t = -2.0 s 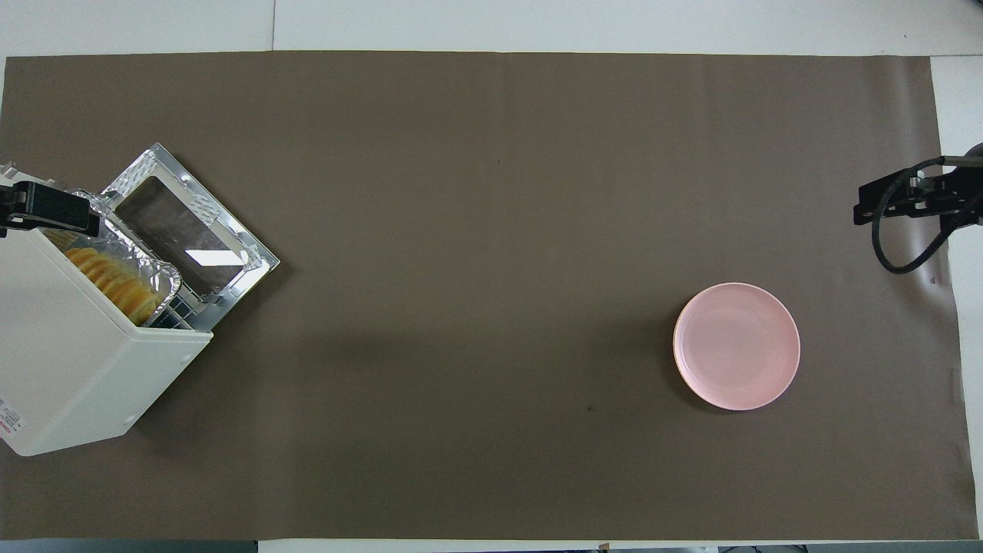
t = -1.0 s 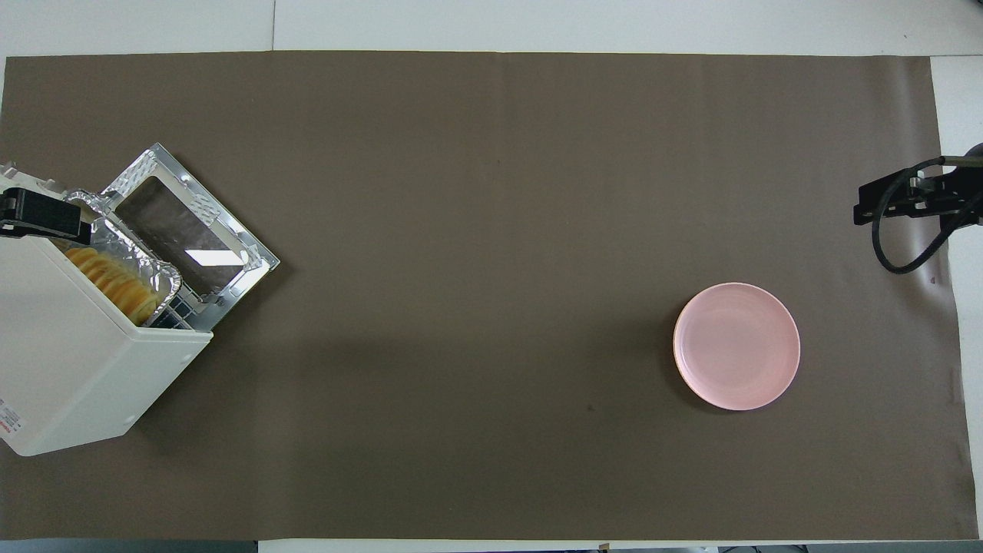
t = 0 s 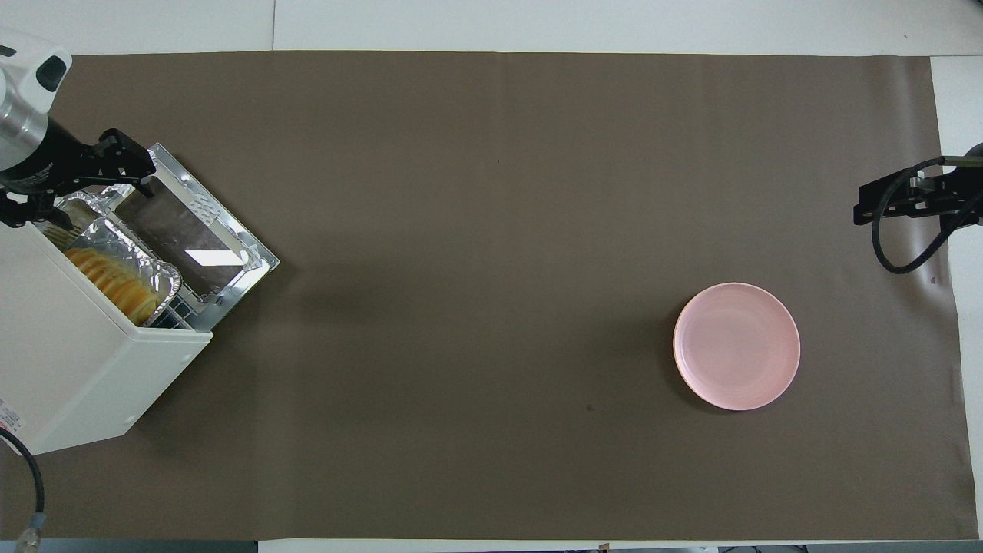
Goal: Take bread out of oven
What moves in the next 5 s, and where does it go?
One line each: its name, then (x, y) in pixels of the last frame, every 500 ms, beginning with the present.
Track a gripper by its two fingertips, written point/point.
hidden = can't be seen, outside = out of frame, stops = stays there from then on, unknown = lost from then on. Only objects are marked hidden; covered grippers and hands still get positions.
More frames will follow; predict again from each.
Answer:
aluminium foil tray: (111, 266) (111, 266) (111, 266) (111, 266) (111, 266) (111, 266) (111, 266) (113, 265) (113, 259) (158, 248) (272, 235)
golden ridged bread roll: (112, 281) (112, 281) (112, 281) (112, 281) (112, 281) (112, 281) (112, 281) (115, 281) (114, 272) (158, 253) (272, 242)
robot's left gripper: (140, 190)/(64, 221) (166, 164)/(110, 206) (167, 187)/(117, 229) (168, 206)/(117, 247) (170, 213)/(121, 254) (166, 216)/(122, 255) (164, 224)/(129, 254) (157, 233)/(139, 248) (147, 241)/(146, 242) (197, 207)/(196, 208) (314, 195)/(313, 195)

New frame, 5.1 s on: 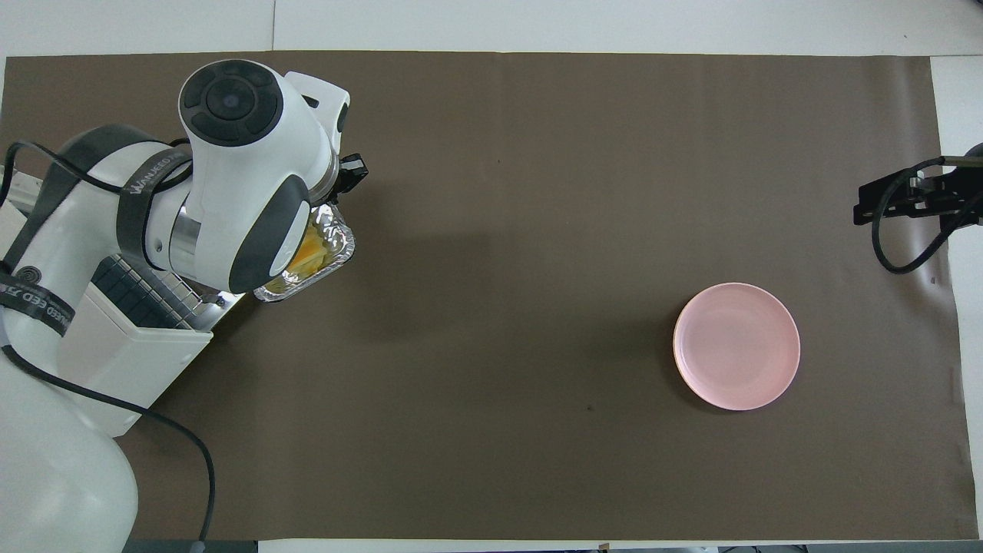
aluminium foil tray: (286, 233) (322, 214) (450, 233) (496, 273) (505, 278) stops
golden ridged bread roll: (286, 241) (325, 220) (443, 238) (485, 278) (494, 284) stops
robot's left gripper: (328, 194)/(326, 195) (373, 177)/(372, 178) (490, 237)/(488, 237) (538, 280)/(537, 280) (545, 280)/(544, 280) (566, 270)/(528, 271) (507, 166)/(441, 184) (300, 155)/(218, 159) (153, 187)/(65, 195) (112, 222)/(22, 232) (103, 253)/(14, 256)
robot's right gripper: (941, 222)/(860, 216) (941, 222)/(860, 216) (941, 222)/(860, 216) (941, 222)/(860, 216) (941, 222)/(860, 216) (941, 222)/(860, 216) (957, 226)/(876, 218) (911, 202)/(834, 205) (756, 199)/(690, 212) (649, 221)/(591, 234) (588, 252)/(532, 257)

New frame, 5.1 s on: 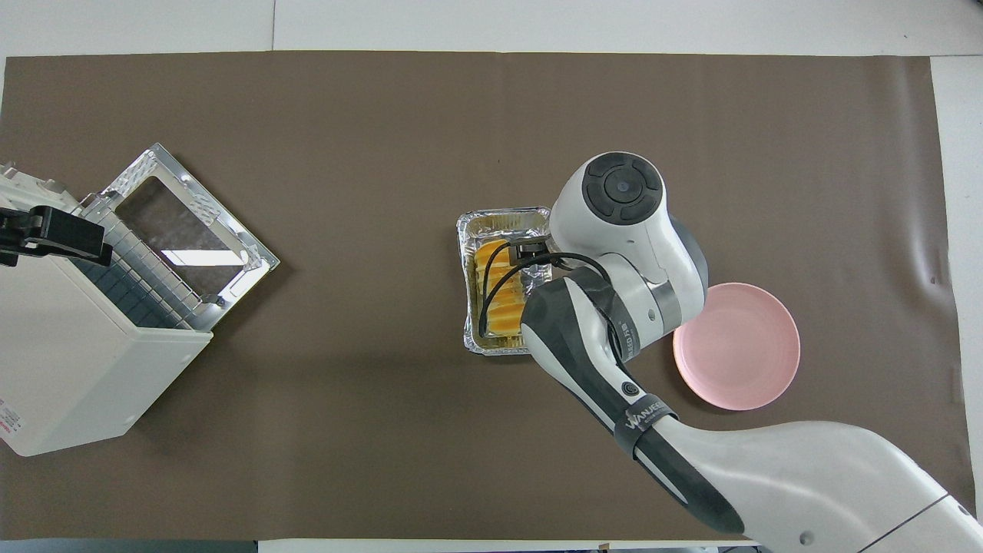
aluminium foil tray: (510, 281) (510, 281) (509, 280) (548, 255) (647, 197) (727, 175) (741, 185) (734, 196) stops
golden ridged bread roll: (499, 287) (499, 287) (499, 286) (535, 262) (630, 207) (706, 186) (720, 195) (716, 204) stops
robot's right gripper: (585, 254)/(529, 259) (576, 269)/(524, 269) (551, 276)/(537, 275) (551, 262)/(550, 262) (674, 195)/(673, 195) (761, 179)/(760, 179) (770, 186)/(769, 186) (758, 199)/(755, 199) (776, 195)/(738, 191) (762, 181)/(711, 177) (736, 198)/(687, 193)

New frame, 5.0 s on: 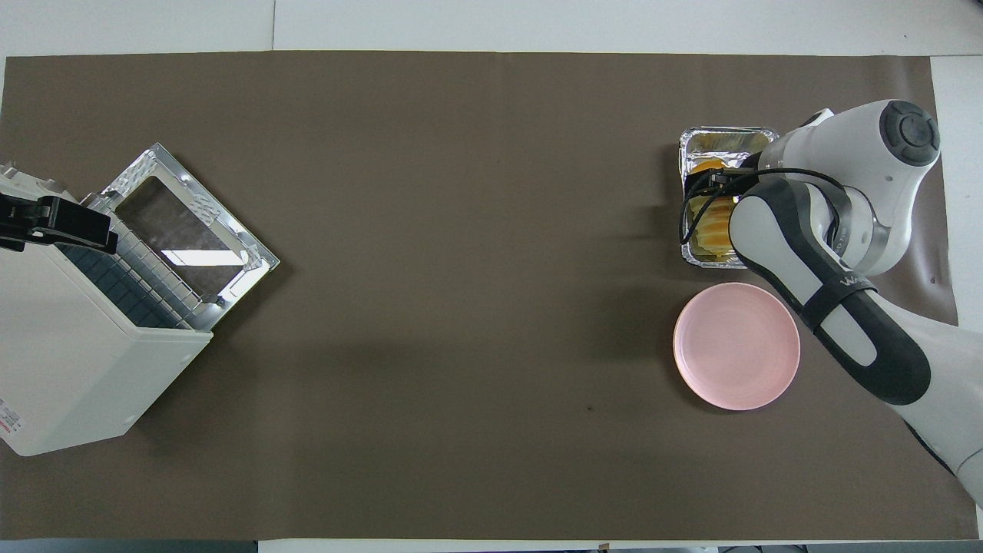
golden ridged bread roll: (713, 206) (711, 206) (723, 207) (725, 235) (712, 309) (733, 337) (746, 342) (733, 342) (725, 341) stops
robot's right gripper: (736, 197)/(687, 193) (723, 200)/(694, 197) (725, 197)/(719, 196) (734, 224)/(729, 223) (710, 304)/(705, 303) (728, 330)/(723, 329) (748, 335)/(743, 334) (759, 335)/(728, 330) (823, 283)/(759, 273) (898, 266)/(823, 253) (960, 258)/(874, 252)

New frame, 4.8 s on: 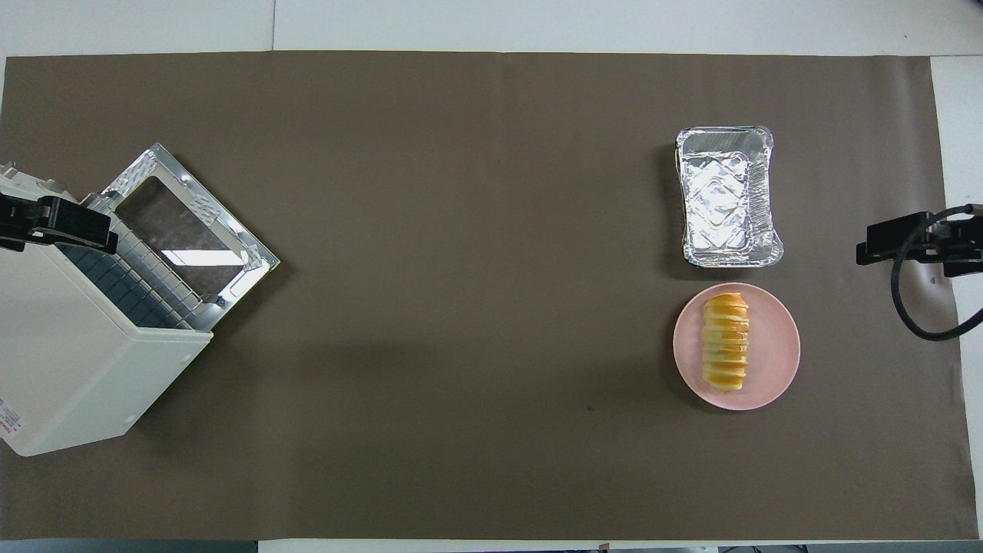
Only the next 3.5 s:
robot's right gripper: (944, 266)/(862, 255) (962, 249)/(876, 244) (958, 235)/(873, 230) (973, 237)/(888, 229) stops

